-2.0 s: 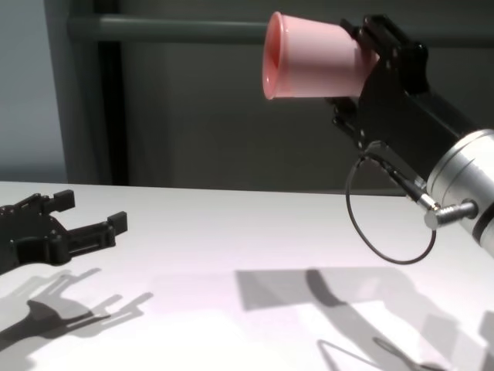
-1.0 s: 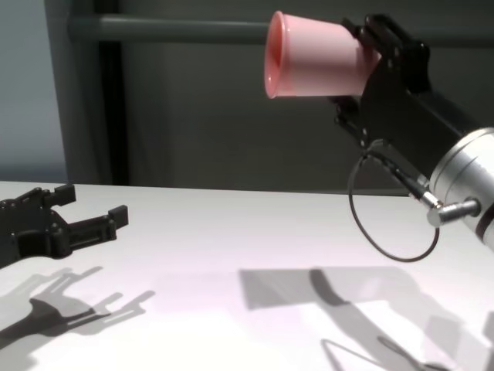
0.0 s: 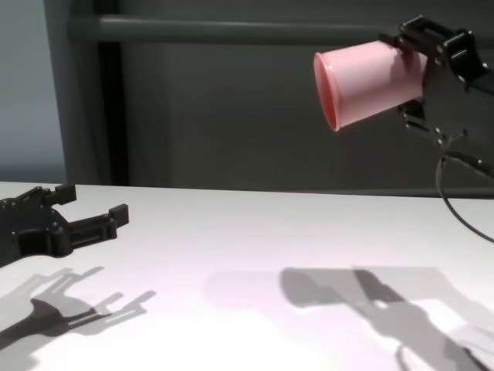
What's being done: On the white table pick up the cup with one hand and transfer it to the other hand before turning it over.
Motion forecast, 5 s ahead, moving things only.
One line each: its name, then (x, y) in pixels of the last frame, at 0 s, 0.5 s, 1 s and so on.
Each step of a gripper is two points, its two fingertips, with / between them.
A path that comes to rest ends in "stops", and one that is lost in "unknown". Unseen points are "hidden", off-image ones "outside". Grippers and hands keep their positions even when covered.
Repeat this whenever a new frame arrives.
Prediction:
pink plastic cup: (369, 82) (379, 73) (385, 68) (374, 78) (362, 88) (347, 131) (347, 176) (336, 217) (321, 234) (314, 241) (313, 251)
robot's right gripper: (383, 34)/(386, 91) (391, 29)/(403, 83) (395, 21)/(415, 70) (379, 20)/(410, 61) (354, 45)/(393, 75) (336, 91)/(380, 110) (329, 142)/(373, 154) (316, 188)/(361, 191) (300, 210)/(343, 207) (290, 218)/(333, 213) (288, 219)/(332, 215)

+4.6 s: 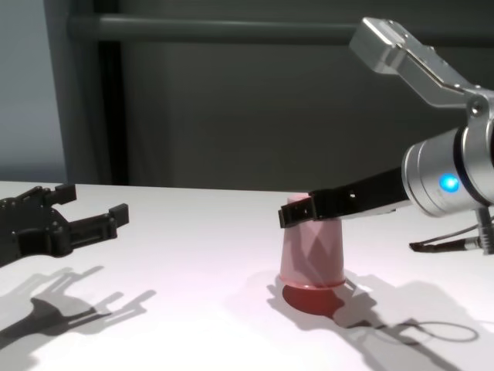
pink plastic cup: (313, 242) (313, 254) (313, 265) stops
robot's right gripper: (289, 218)/(332, 214) (288, 219)/(332, 214) (284, 218)/(336, 213) (281, 217)/(340, 212) (281, 217)/(340, 211) (281, 217)/(340, 211) (280, 211)/(338, 206) (278, 171)/(337, 168) (312, 125)/(371, 126) (382, 135)/(444, 137) (427, 179)/(490, 183)

